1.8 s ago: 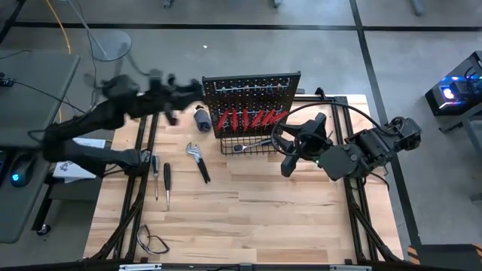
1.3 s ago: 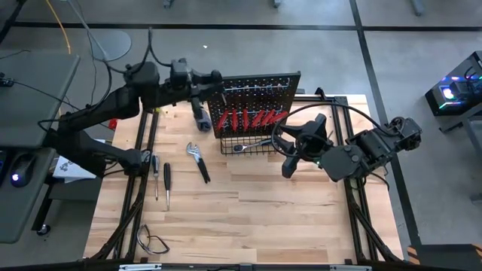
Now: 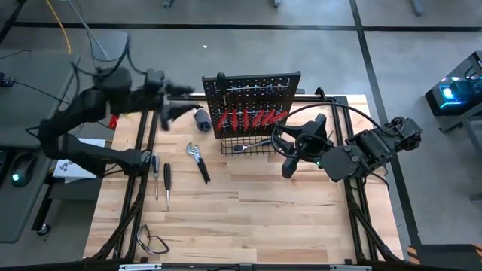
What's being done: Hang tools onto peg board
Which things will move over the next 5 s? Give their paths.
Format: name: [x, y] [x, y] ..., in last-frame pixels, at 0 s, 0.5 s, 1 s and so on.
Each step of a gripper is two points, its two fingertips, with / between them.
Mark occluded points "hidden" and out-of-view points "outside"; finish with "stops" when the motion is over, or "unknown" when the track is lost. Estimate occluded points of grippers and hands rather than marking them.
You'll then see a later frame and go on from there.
long black screwdriver: [167, 186] [167, 186] [167, 186] hidden hidden hidden [215, 148] [222, 119] [231, 81] [233, 77] [235, 77]
robot's left gripper: [197, 90]/[199, 103] [176, 151]/[186, 157] [165, 163]/[177, 164] [159, 172]/[172, 171] [167, 175]/[179, 172] [182, 181]/[187, 180] [216, 155]/[219, 159] [226, 69]/[229, 73] [237, 60]/[242, 65] [238, 53]/[243, 57] [234, 50]/[246, 60]
robot's right gripper: [272, 135]/[278, 127] [272, 135]/[278, 127] [273, 135]/[279, 127] [273, 135]/[279, 127] [273, 137]/[279, 129] [273, 139]/[279, 130] [274, 134]/[281, 126] [273, 128]/[280, 121] stops

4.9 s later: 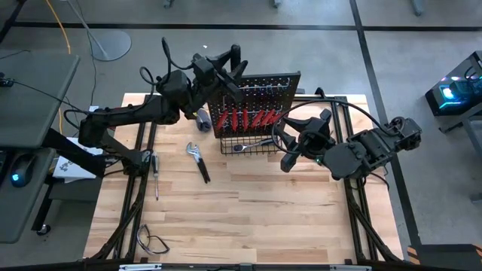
long black screwdriver: [233, 75] [240, 84] stops
grey-handled screwdriver: [156, 177] [156, 177] [156, 177] [156, 177] hidden hidden hidden hidden [191, 195] [192, 191] [201, 159]
robot's left gripper: [234, 50]/[246, 60] [232, 53]/[246, 63] [219, 63]/[229, 77] [177, 158]/[188, 164] [150, 182]/[164, 182] [154, 177]/[166, 175] [152, 166]/[164, 164] [175, 174]/[187, 172] [197, 181]/[203, 182] [198, 184]/[201, 184] [215, 164]/[215, 166]
robot's right gripper: [274, 126]/[281, 118] [273, 128]/[281, 120] [273, 128]/[280, 120] [273, 128]/[280, 120] [273, 127]/[280, 119] [273, 128]/[280, 120] [269, 133]/[275, 125] stops

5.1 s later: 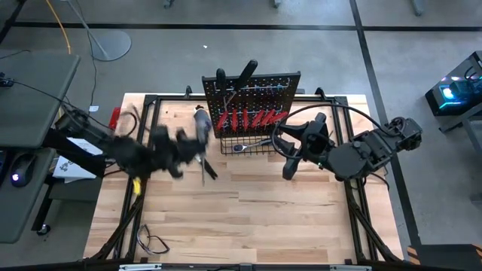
grey-handled screwdriver: [203, 153] [231, 118] [254, 88] [251, 81] [248, 74] [244, 69] [241, 65] [240, 64] [244, 65] stops
robot's left gripper: [210, 142]/[210, 144] [233, 84]/[234, 88] [258, 65]/[262, 68] [248, 55]/[253, 58] [249, 55]/[256, 58] [250, 55]/[254, 57] [245, 51]/[249, 53] [245, 49]/[249, 51] [249, 51]/[253, 53] [246, 46]/[250, 48] [247, 46]/[251, 48]

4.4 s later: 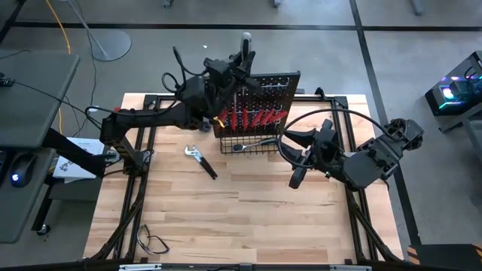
short black screwdriver: hidden hidden hidden hidden hidden hidden hidden [233, 160] [256, 171] [279, 182] [284, 184]
grey-handled screwdriver: [244, 63] [244, 63] [245, 63] [246, 63] [247, 64] [249, 65] [251, 71] [249, 85] stops
robot's left gripper: [247, 48]/[252, 49] [246, 45]/[250, 47] [248, 49]/[252, 50] [250, 47]/[254, 48] [253, 49]/[257, 50] [251, 49]/[257, 51] [251, 51]/[259, 54] [248, 52]/[258, 56] [242, 48]/[253, 53] [217, 38]/[229, 44] [208, 98]/[213, 108]
robot's right gripper: [275, 141]/[281, 132] [275, 141]/[281, 132] [275, 141]/[281, 132] [275, 140]/[282, 131] [275, 140]/[282, 132] [276, 140]/[282, 131] [275, 140]/[282, 131] [275, 141]/[281, 132] [275, 141]/[281, 132] [275, 142]/[281, 132] [281, 187]/[286, 180]

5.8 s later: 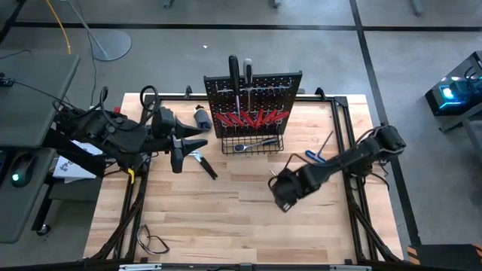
short black screwdriver: [284, 184] hidden hidden [267, 170] [258, 152] [249, 150] [240, 153] [232, 157] [231, 156] [221, 150] [206, 120]
robot's left gripper: [204, 131]/[207, 140] [205, 132]/[209, 140] [211, 138]/[214, 146] [228, 149]/[232, 159] [257, 162]/[257, 172] [229, 152]/[228, 163] [233, 144]/[232, 153] [236, 145]/[234, 153] [237, 152]/[235, 157] [222, 150]/[221, 154] [211, 101]/[212, 105]
robot's right gripper: [289, 199]/[294, 194] [291, 193]/[295, 188] [290, 199]/[293, 196] [274, 194]/[277, 190] [263, 161]/[267, 156] [252, 174]/[254, 171] [241, 164]/[243, 162] [234, 170]/[237, 169] [234, 169]/[237, 168] [237, 168]/[244, 162] [262, 132]/[271, 124]

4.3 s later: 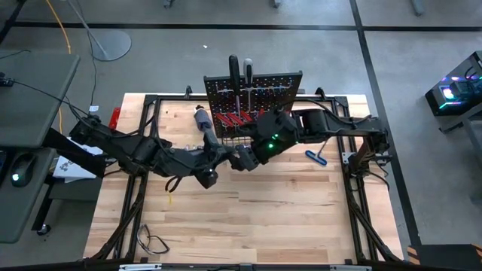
short black screwdriver: [230, 155] [209, 144] [211, 102] [221, 94] [224, 86] [225, 82] [225, 86] [224, 89] stops
robot's left gripper: [235, 151]/[234, 154] [215, 146]/[216, 151] [218, 92]/[219, 94] [223, 81]/[226, 84] [220, 74]/[223, 76] [231, 72]/[234, 74] [227, 69]/[231, 70] [220, 66]/[233, 70] [199, 59]/[212, 63] [196, 95]/[206, 104] [193, 152]/[200, 156]
robot's right gripper: [233, 167]/[237, 165] [251, 151]/[259, 143] [266, 130]/[276, 121] [267, 127]/[277, 119] [268, 125]/[278, 117] [268, 123]/[279, 115] [268, 123]/[279, 115] [268, 123]/[279, 115] [269, 126]/[279, 117] [270, 130]/[281, 121] [297, 182]/[300, 179]

